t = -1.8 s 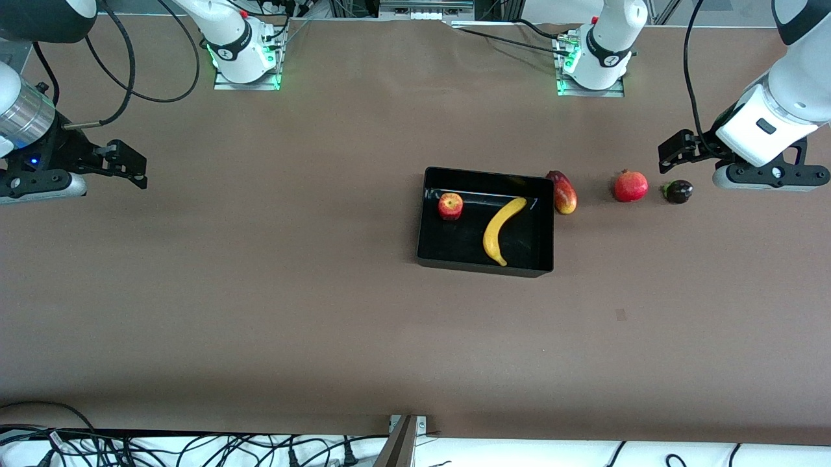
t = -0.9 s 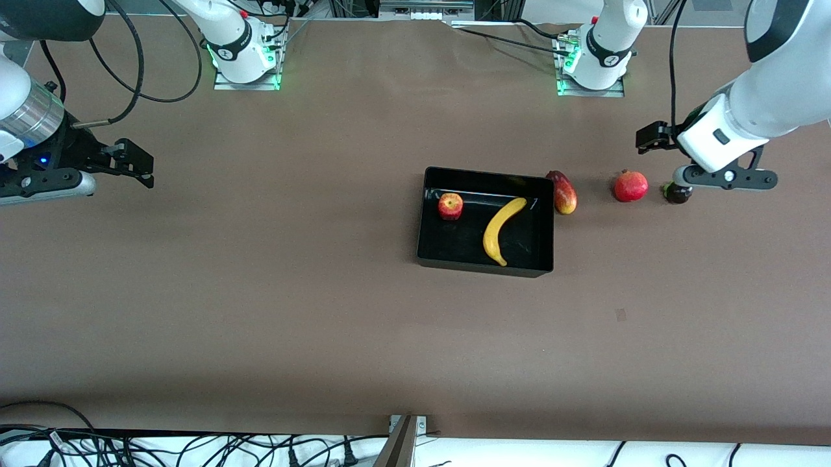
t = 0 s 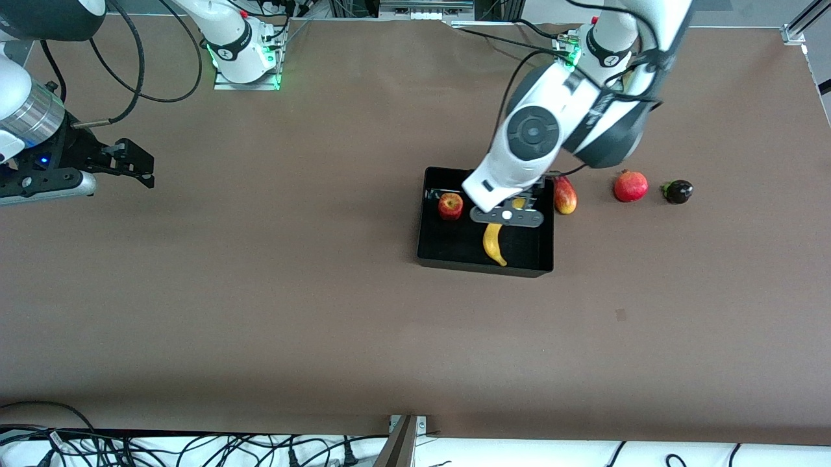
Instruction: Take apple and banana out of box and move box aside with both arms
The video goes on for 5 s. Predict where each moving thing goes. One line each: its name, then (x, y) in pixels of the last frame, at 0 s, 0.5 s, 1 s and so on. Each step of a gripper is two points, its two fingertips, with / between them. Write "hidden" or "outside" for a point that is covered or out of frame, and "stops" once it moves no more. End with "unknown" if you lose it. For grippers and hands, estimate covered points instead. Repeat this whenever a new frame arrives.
red-yellow apple: (451, 206) hidden hidden hidden hidden (591, 214) (604, 230) (597, 232) stops
robot's left gripper: (477, 190)/(517, 193) (438, 206)/(473, 206) (436, 206)/(469, 207) (439, 207)/(463, 207) (481, 209)/(508, 209) (583, 216)/(612, 219) (593, 230)/(617, 234) (584, 230)/(617, 237) (580, 229)/(620, 236) (482, 208)/(518, 217) (472, 213)/(506, 216)

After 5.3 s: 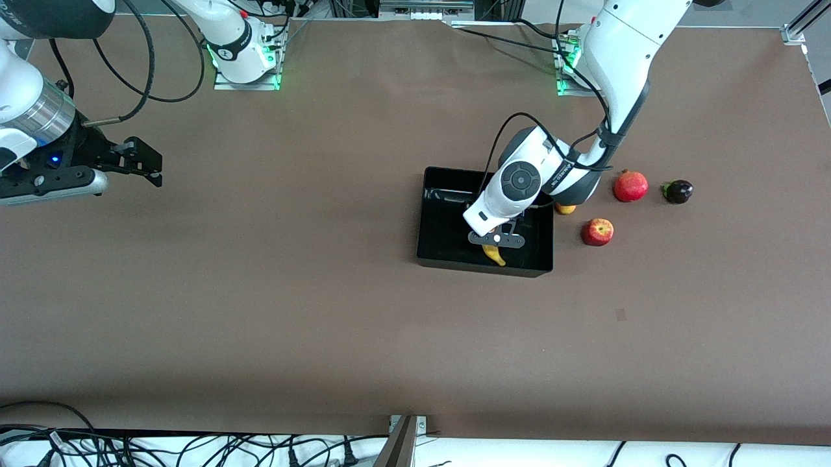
yellow banana: (500, 230) (497, 231) (505, 233) (510, 233) (510, 233) (508, 232) (508, 230) (508, 228) (525, 225) (586, 240) (633, 261)
robot's left gripper: (470, 215)/(503, 218) (475, 219)/(499, 220) (488, 227)/(493, 227) (497, 225)/(500, 225) (481, 221)/(507, 222) (471, 223)/(503, 223) (475, 224)/(494, 224) (483, 225)/(496, 225) (505, 216)/(519, 215) (568, 234)/(583, 236) (665, 253)/(679, 259)
robot's right gripper: (102, 189)/(157, 181) (103, 189)/(158, 181) (108, 189)/(163, 180) (108, 189)/(163, 180) (108, 189)/(163, 180) (108, 189)/(163, 180) (109, 189)/(163, 180) (109, 189)/(163, 180) (109, 189)/(163, 180) (123, 195)/(177, 185) (185, 201)/(233, 186)

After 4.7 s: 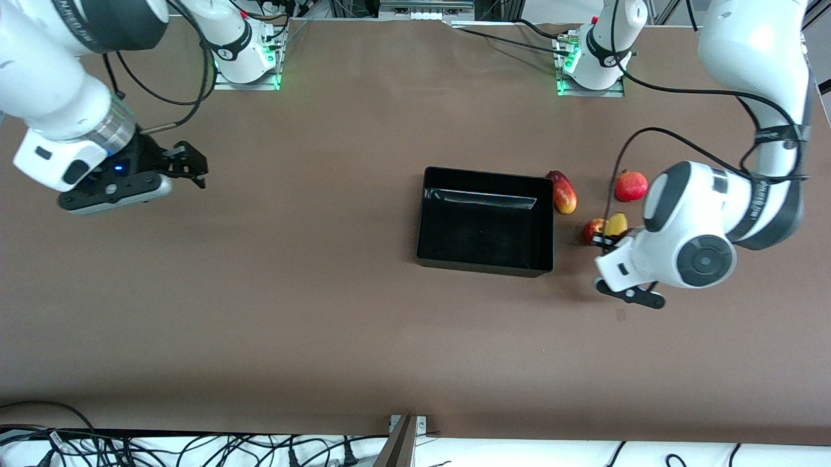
yellow banana: (619, 250) (641, 267) (657, 278) stops
black rectangular box: (486, 222) (486, 222) (486, 222) (486, 222) (486, 222) (484, 222) (480, 222) (448, 226) (341, 226) (229, 217) (198, 211)
robot's left gripper: (605, 242)/(620, 246) (672, 261)/(685, 268) (650, 255)/(670, 269) (657, 257)/(691, 281) (654, 221)/(699, 241) (693, 194)/(746, 206) (684, 175)/(735, 178) (675, 173)/(726, 177) stops
robot's right gripper: (149, 196)/(201, 183) (209, 203)/(255, 189) (260, 210)/(305, 202) (244, 213)/(288, 207) (353, 192)/(393, 195) (405, 205)/(439, 211) (417, 210)/(434, 212) (394, 219)/(396, 219) (266, 234)/(268, 234) (157, 214)/(158, 214) (135, 205)/(137, 205)

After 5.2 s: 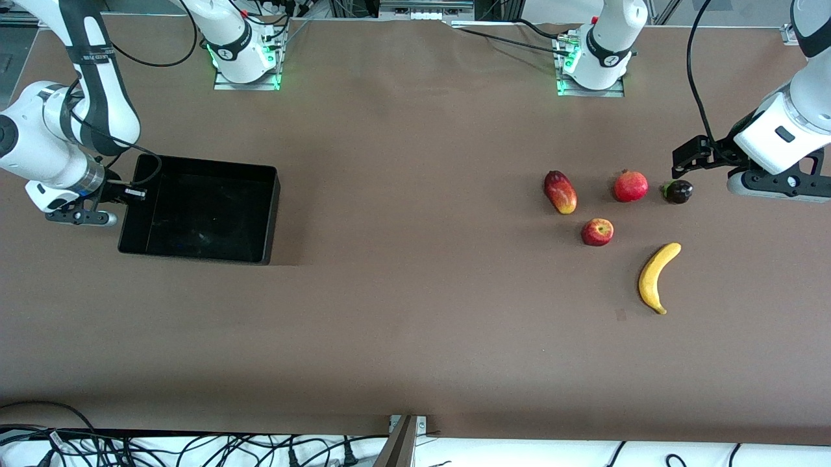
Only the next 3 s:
robot's right gripper: (140, 204)/(142, 204) (145, 210)/(146, 210) (150, 216)/(156, 216) (137, 224)/(168, 223) (110, 201)/(150, 194) (94, 151)/(140, 144) (74, 162)/(124, 156)

